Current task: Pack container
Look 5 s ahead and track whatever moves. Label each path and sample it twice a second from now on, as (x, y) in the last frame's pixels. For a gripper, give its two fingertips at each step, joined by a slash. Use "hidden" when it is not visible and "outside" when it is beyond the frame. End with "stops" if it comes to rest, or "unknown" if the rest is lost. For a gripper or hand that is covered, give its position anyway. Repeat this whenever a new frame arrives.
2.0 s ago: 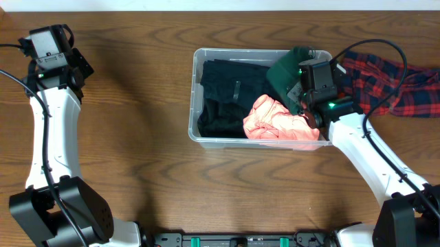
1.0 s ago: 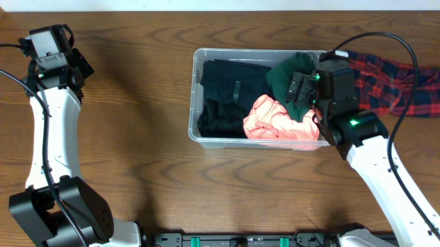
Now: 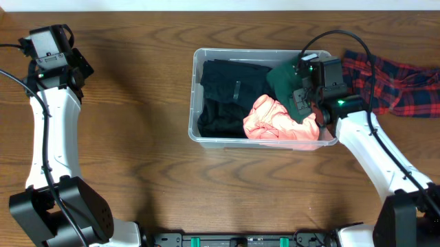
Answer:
robot's right gripper: (307, 90)/(307, 90) (294, 95)/(294, 95) (293, 93)/(293, 93) (302, 74)/(302, 74) (292, 94)/(292, 94) (299, 101)/(300, 101) (302, 102)/(304, 101) (313, 109)/(313, 109) (314, 108)/(314, 108) (324, 91)/(324, 91) (307, 87)/(307, 87)

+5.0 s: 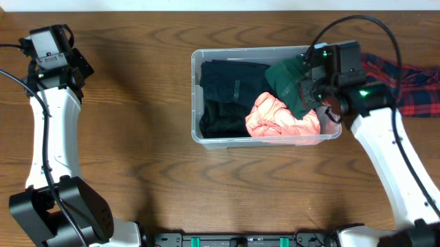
robot's right gripper: (307, 87)/(307, 87) (302, 103)/(302, 103) (302, 101)/(302, 101) (305, 78)/(305, 78) (298, 66)/(299, 66) (294, 76)/(294, 76) (304, 55)/(308, 54) (308, 88)/(308, 88) (302, 89)/(302, 89) (324, 74)/(324, 74) (387, 83)/(389, 83)

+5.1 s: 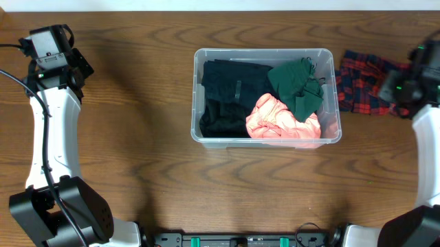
red and navy plaid garment: (390, 86) (390, 86) (390, 86) (390, 86) (390, 86) (390, 86) (390, 86) (390, 86) (393, 85) (396, 62) (400, 40)
robot's right gripper: (400, 89)/(402, 89) (437, 98)/(439, 99) (438, 94)/outside outside outside outside (430, 89)/outside (428, 93)/(437, 101) outside outside (439, 13)/(439, 14)

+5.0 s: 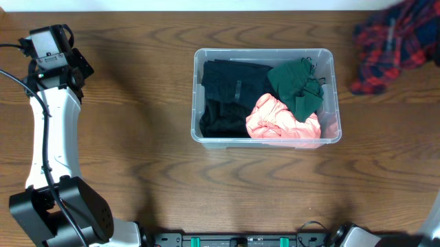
red and navy plaid garment: (400, 40) (319, 33) (263, 49) (223, 63) (229, 72) (235, 81) (240, 88) (246, 95) (251, 100) (257, 102) (263, 104)
robot's right gripper: (439, 13)/(439, 14) (361, 0)/(361, 0) (283, 21)/(283, 21) (243, 29)/(244, 29) (246, 44)/(246, 44) (258, 66)/(258, 66) (274, 85)/(274, 85) (284, 88)/(284, 88) (296, 91)/(296, 91) (308, 95)/(308, 95) (298, 94)/(333, 96)

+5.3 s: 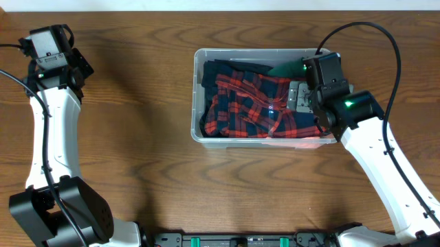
robot's right gripper: (296, 89)/(334, 92) (303, 76)/(314, 75) (299, 90)/(303, 89) (285, 69)/(311, 67) (247, 77)/(273, 70) (222, 103)/(246, 91) (220, 103)/(244, 90) (228, 94)/(258, 73) (293, 124)/(338, 99) (341, 171)/(394, 143) (334, 199)/(378, 174)

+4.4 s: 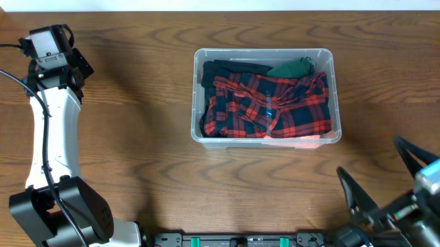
robot's right gripper: (339, 167)/(392, 138) (334, 193)/(379, 168) (337, 216)/(378, 192) (336, 220)/(377, 196) (318, 204)/(357, 177) (300, 188)/(335, 162) (284, 166)/(318, 141) (276, 152)/(310, 128) (272, 154)/(305, 132) (283, 153)/(317, 136) (317, 139)/(356, 135)

